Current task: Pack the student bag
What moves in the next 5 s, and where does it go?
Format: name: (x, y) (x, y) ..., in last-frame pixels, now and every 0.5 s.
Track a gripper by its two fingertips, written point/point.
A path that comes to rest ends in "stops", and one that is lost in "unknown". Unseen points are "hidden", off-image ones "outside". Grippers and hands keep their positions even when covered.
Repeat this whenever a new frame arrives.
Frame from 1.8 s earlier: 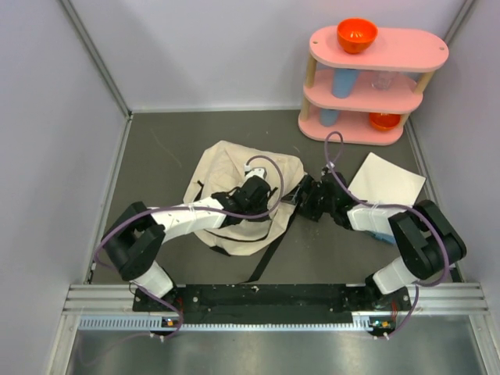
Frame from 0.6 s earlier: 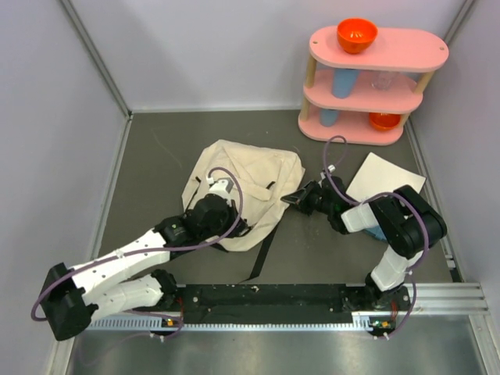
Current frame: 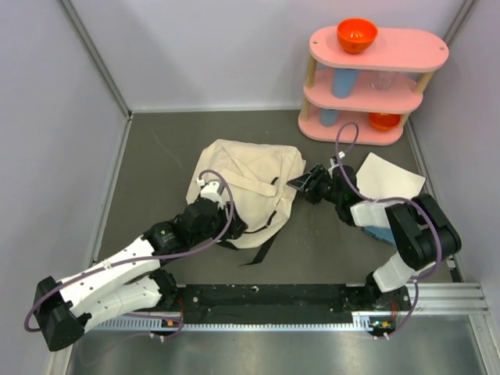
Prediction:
robot's left gripper: (232, 225)/(247, 226) (259, 207)/(283, 212) (232, 195)/(258, 200) (267, 206)/(291, 216) (275, 212)/(297, 222) (277, 221)/(286, 225) (278, 225)/(278, 225) (270, 229)/(270, 229) (256, 235)/(256, 235) (250, 231)/(250, 231) (255, 228)/(255, 228)
robot's right gripper: (288, 183)/(293, 189) (290, 188)/(296, 194) (290, 188)/(296, 195) (290, 188)/(296, 195) (290, 188)/(296, 195) (290, 188)/(297, 195) (290, 189)/(297, 196) (291, 194)/(291, 194) (292, 189)/(292, 189) (299, 182)/(309, 192) (284, 223)/(294, 234)

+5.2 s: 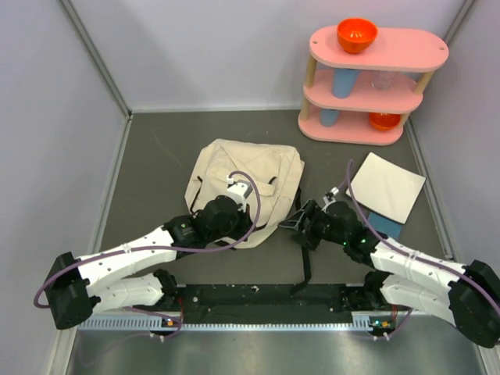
cream backpack: (244, 191) (244, 191) (244, 191) (251, 188) (253, 186) (253, 186) (254, 186) (258, 186) (266, 189) (268, 189) (265, 194)
robot's left gripper: (255, 228)/(255, 228) (254, 227)/(254, 227) (254, 227)/(254, 227) (247, 222)/(247, 222) (241, 221)/(241, 221) (250, 226)/(250, 226) (251, 225)/(251, 225) (232, 211)/(232, 211) (226, 209)/(226, 209) (232, 203)/(232, 203) (194, 201)/(217, 195)
robot's right gripper: (279, 225)/(289, 237) (267, 224)/(275, 240) (262, 222)/(262, 222) (288, 206)/(288, 206) (300, 195)/(301, 197) (287, 212)/(297, 225) (261, 212)/(266, 220) (284, 216)/(284, 216) (288, 219)/(288, 219) (290, 219)/(290, 219) (271, 236)/(275, 239)

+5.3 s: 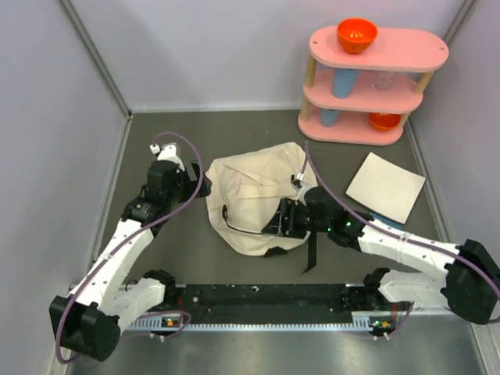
robot's left gripper: (184, 188)/(210, 183) (204, 180)/(229, 178) (236, 185)/(259, 187) (223, 217)/(246, 218) (208, 209)/(231, 206) (215, 216)/(237, 213) (218, 217)/(239, 214) (224, 215)/(244, 213) (225, 215)/(245, 213) (225, 214)/(244, 212) (198, 212)/(220, 206)
robot's right gripper: (263, 231)/(274, 233) (296, 192)/(312, 196) (292, 180)/(301, 184) (287, 177)/(295, 180) (285, 176)/(293, 178) (288, 179)/(292, 180) (290, 181)/(290, 181) (269, 180)/(269, 180) (245, 175)/(245, 175) (224, 181)/(224, 181) (237, 182)/(237, 182)

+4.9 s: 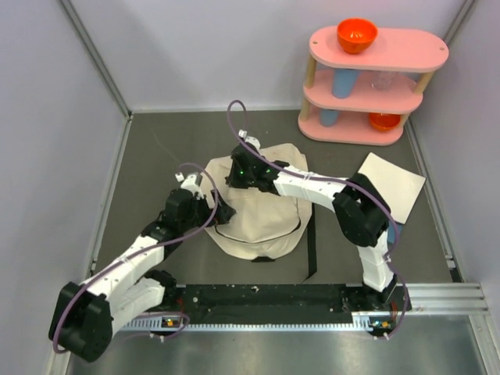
blue wallet: (382, 227) hidden (382, 227) (382, 227) (382, 227) (382, 227) (382, 227) (382, 227) (376, 225) (368, 219) (363, 215)
robot's left gripper: (213, 214)/(234, 210) (200, 220)/(220, 212) (221, 216)/(234, 211) (220, 216)/(234, 211) (202, 197)/(222, 195) (235, 186)/(254, 191) (280, 189)/(296, 198) (291, 188)/(307, 196) (304, 188)/(320, 195) (318, 184)/(335, 190) (328, 199)/(346, 205)
robot's right gripper: (228, 182)/(228, 182) (242, 178)/(242, 178) (225, 181)/(225, 181) (222, 187)/(237, 186) (300, 158)/(325, 165) (383, 194)/(401, 218) (392, 210)/(409, 235) (385, 225)/(401, 250) (376, 217)/(393, 237) (364, 217)/(377, 229) (361, 215)/(372, 225)

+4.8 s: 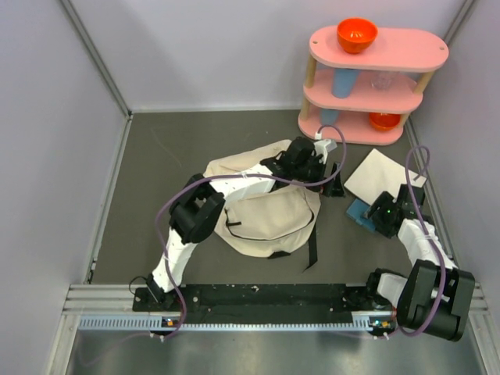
blue wallet: (365, 216) (362, 213) (359, 211) (359, 211) (351, 209) (320, 179) (307, 173) (306, 174) (307, 176) (312, 183) (314, 185)
robot's left gripper: (327, 188)/(344, 195) (334, 198)/(352, 203) (341, 203)/(354, 206) (346, 204)/(347, 205) (341, 205)/(341, 205) (304, 164)/(304, 164) (291, 176)/(291, 176) (291, 174)/(291, 174) (286, 171)/(289, 172) (256, 171)/(276, 178) (248, 163)/(267, 176)
robot's right gripper: (363, 216)/(375, 227) (359, 215)/(370, 225) (357, 213)/(368, 223) (357, 213)/(368, 223) (357, 201)/(374, 217) (352, 176)/(364, 190) (320, 172)/(328, 182) (309, 175)/(314, 181) (310, 175)/(310, 175) (318, 185)/(318, 185) (321, 188)/(321, 188)

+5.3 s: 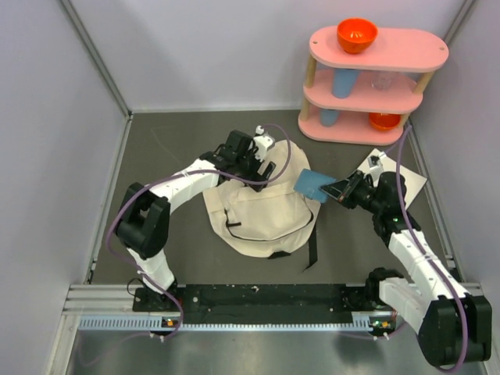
blue wallet: (315, 185) (313, 187) (312, 187) (309, 186) (284, 195) (276, 194) (272, 191) (269, 187) (266, 184) stops
robot's left gripper: (247, 170)/(266, 185) (252, 175)/(270, 192) (262, 180)/(263, 181) (259, 173)/(259, 173) (260, 173)/(260, 173) (259, 174)/(259, 174) (261, 176)/(261, 176) (263, 178)/(263, 178) (260, 177)/(260, 177) (256, 177)/(259, 178) (253, 175)/(263, 180)
robot's right gripper: (321, 188)/(321, 188) (319, 190)/(320, 190) (319, 191)/(319, 191) (316, 188)/(317, 189) (291, 196)/(291, 196) (280, 192)/(280, 192) (280, 188)/(280, 189) (265, 183)/(266, 184) (257, 177)/(257, 178) (256, 176)/(268, 182) (274, 181)/(288, 186)

